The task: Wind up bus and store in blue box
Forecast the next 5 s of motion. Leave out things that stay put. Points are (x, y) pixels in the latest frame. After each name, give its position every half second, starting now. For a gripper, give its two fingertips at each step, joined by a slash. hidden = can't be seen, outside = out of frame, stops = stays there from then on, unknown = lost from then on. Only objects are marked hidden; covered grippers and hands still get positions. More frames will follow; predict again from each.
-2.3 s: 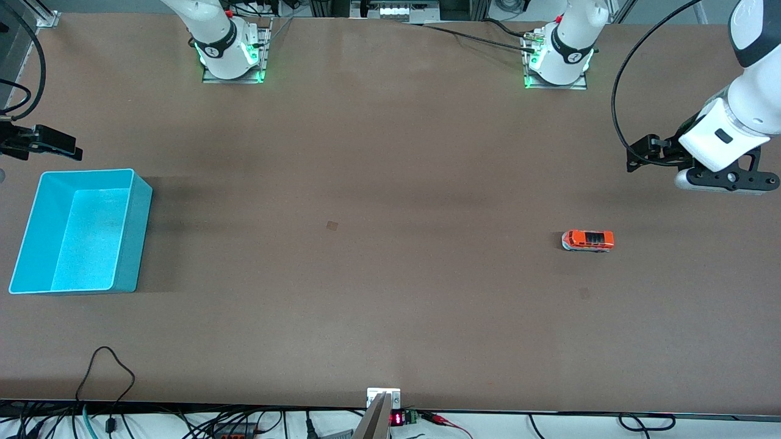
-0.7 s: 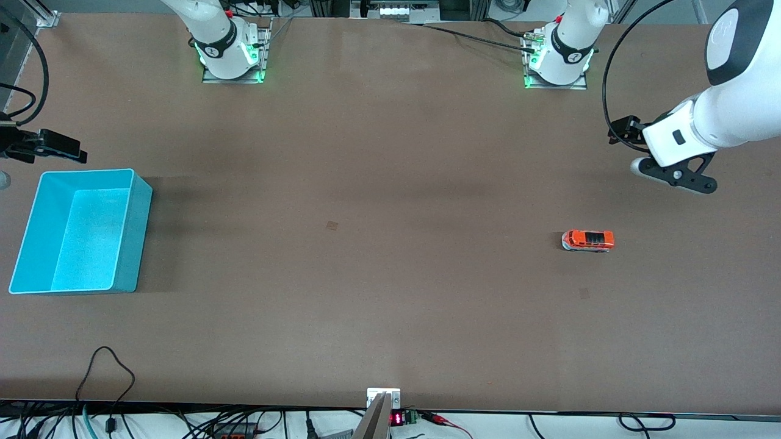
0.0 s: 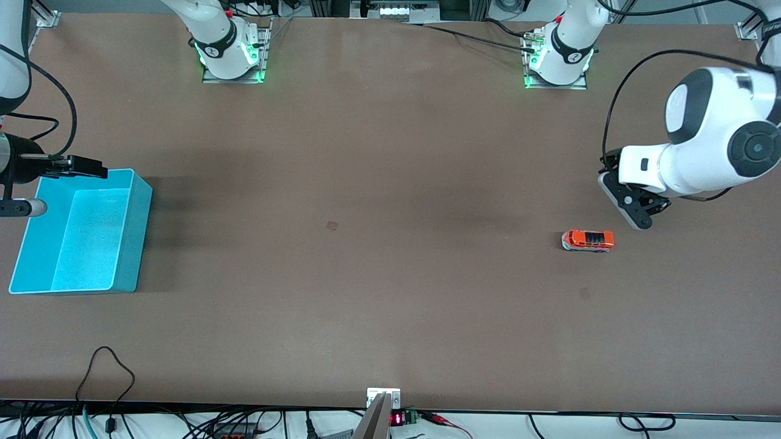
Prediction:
orange toy bus: (588, 240) (588, 240) (588, 240) (589, 240) (590, 239) (599, 238) (623, 235) (641, 232) (646, 232) (649, 232) (619, 232)
robot's left gripper: (604, 170)/(629, 201) (599, 203)/(613, 235) (589, 222)/(595, 253) (588, 230)/(591, 247) (590, 230)/(594, 246) (595, 229)/(600, 245) (623, 226)/(629, 242) (643, 224)/(648, 240) (647, 223)/(652, 239) (650, 223)/(655, 240) (649, 215)/(656, 246)

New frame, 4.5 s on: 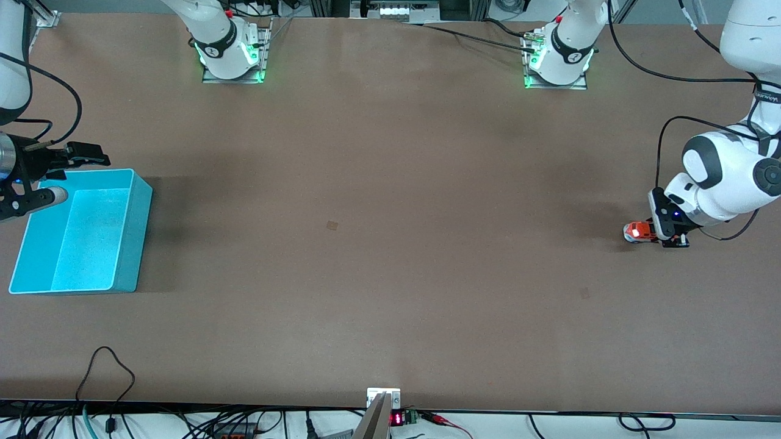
orange toy bus: (649, 232) (620, 232) (546, 232) (429, 231) (292, 230) (187, 228) (168, 228) stops
robot's left gripper: (650, 223)/(655, 240) (649, 215)/(656, 246) (654, 208)/(662, 239) (654, 194)/(666, 226) (659, 175)/(676, 207) (652, 165)/(677, 195) (653, 165)/(677, 195) (654, 165)/(678, 194) (654, 165)/(678, 194) (654, 165)/(678, 194) (654, 161)/(684, 187)
robot's right gripper: (66, 175)/(106, 161) (65, 175)/(105, 161) (64, 177)/(102, 159) (83, 203)/(117, 183) (96, 222)/(127, 199) (108, 233)/(133, 204) (124, 238)/(139, 205) (144, 238)/(152, 206) (157, 240)/(163, 209) (166, 245)/(172, 214) (170, 239)/(173, 222)

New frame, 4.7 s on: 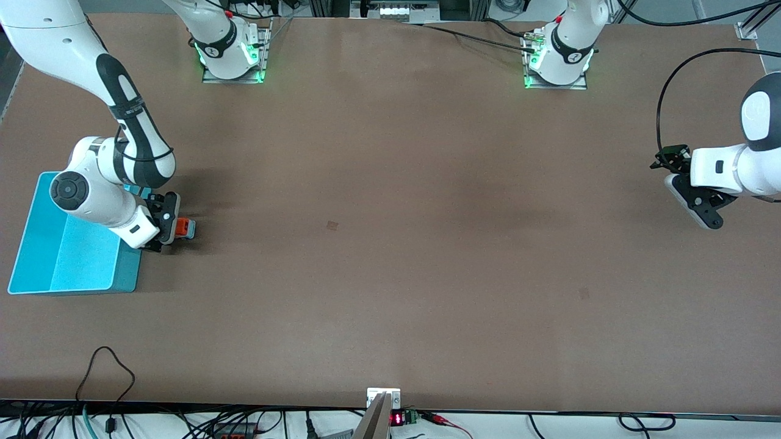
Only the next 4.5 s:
orange toy bus: (168, 228) (172, 229) (176, 230) (157, 228) (124, 225) (92, 221) (95, 216) stops
robot's left gripper: (654, 166)/(680, 195) (647, 160)/(682, 183) (606, 158)/(650, 169) (640, 186)/(688, 190) (634, 157)/(684, 161) stops
robot's right gripper: (168, 244)/(172, 216) (171, 240)/(173, 222) (182, 240)/(190, 222) (128, 239)/(146, 226) (68, 233)/(90, 228) (86, 225)/(104, 225) (91, 218)/(108, 219) (76, 221)/(107, 223) (26, 217)/(65, 217) (16, 179)/(64, 178)

